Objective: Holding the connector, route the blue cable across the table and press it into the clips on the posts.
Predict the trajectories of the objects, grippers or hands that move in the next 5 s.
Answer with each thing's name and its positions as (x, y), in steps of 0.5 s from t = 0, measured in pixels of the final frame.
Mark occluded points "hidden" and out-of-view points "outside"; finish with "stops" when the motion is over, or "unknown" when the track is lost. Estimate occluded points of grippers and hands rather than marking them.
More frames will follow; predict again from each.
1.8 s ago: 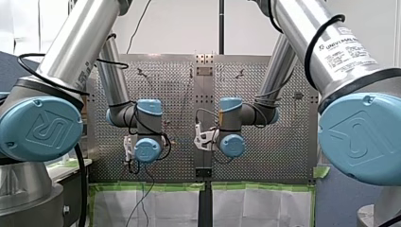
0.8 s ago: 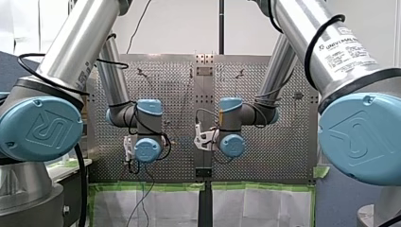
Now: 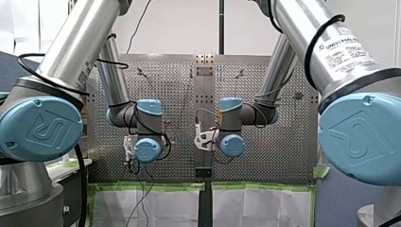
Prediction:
blue cable with connector: (142, 194) (142, 194) (142, 194) (142, 194) (142, 194) (142, 194) (142, 194) (142, 194) (141, 192) (141, 187) (139, 177)
robot's left gripper: (163, 137) (163, 137) (163, 137) (163, 137) (163, 137) (163, 139) (163, 139) (163, 139) (163, 137) (160, 125) (155, 106)
robot's right gripper: (214, 135) (214, 135) (214, 135) (214, 135) (214, 135) (216, 145) (216, 148) (216, 148) (215, 147) (206, 127) (199, 101)

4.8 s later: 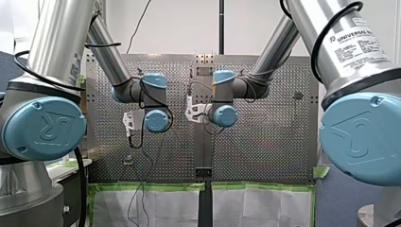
blue cable with connector: (141, 181) (136, 172) (132, 166) (128, 160) (127, 158) (126, 157) (126, 157) (124, 157) (122, 157) stops
robot's left gripper: (157, 113) (147, 99) (138, 88) (132, 78) (136, 76) (134, 73) (131, 70) (128, 69) (127, 72) (123, 74) (127, 78)
robot's right gripper: (202, 111) (196, 85) (192, 79) (186, 80) (181, 76) (177, 76) (174, 69) (171, 67) (171, 72) (174, 68) (178, 63)

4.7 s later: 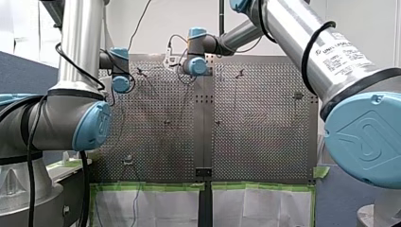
blue cable with connector: (120, 157) (120, 157) (120, 157) (123, 155) (127, 155) (128, 154) (130, 154) (129, 154) (129, 154) (128, 154) (125, 154)
robot's left gripper: (125, 77) (126, 79) (123, 81) (127, 78) (128, 78) (134, 72) (145, 72) (149, 73) (151, 75) (151, 82) (151, 82)
robot's right gripper: (176, 67) (178, 62) (175, 67) (173, 76) (173, 79) (175, 79) (175, 74) (176, 74) stops

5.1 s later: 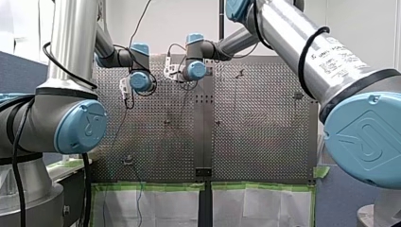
blue cable with connector: (124, 154) (127, 157) (126, 161) (126, 162) (128, 158) (129, 150) (130, 142) stops
robot's left gripper: (151, 83) (148, 93) (148, 109) (151, 118) (152, 118) (154, 119) (155, 123) (152, 122) (150, 121) (153, 120) (159, 122)
robot's right gripper: (177, 78) (179, 92) (182, 105) (184, 117) (188, 124) (191, 122) (193, 121) (193, 117) (192, 117) (193, 124) (197, 123)

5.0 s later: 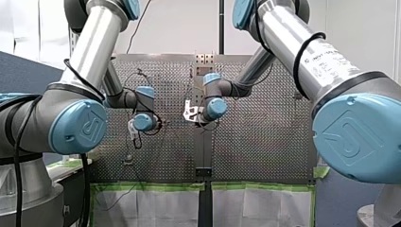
robot's left gripper: (159, 122) (157, 124) (154, 128) (154, 129) (155, 120) (156, 119) (164, 120) (176, 117) (180, 117) (183, 122) (181, 126)
robot's right gripper: (197, 123) (202, 120) (204, 120) (205, 120) stops

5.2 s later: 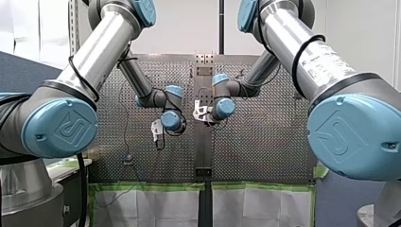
blue cable with connector: (132, 137) (133, 135) (133, 130) (135, 125) (137, 120) (139, 117) (140, 116) (143, 115) (146, 114) (148, 113) (149, 113)
robot's left gripper: (181, 126) (181, 125) (182, 112) (182, 97) (180, 81) (179, 69) (180, 72) (182, 76) stops
robot's right gripper: (207, 122) (208, 121) (212, 106) (215, 93) (214, 75) (213, 70) (215, 69) (219, 71) (224, 74) stops

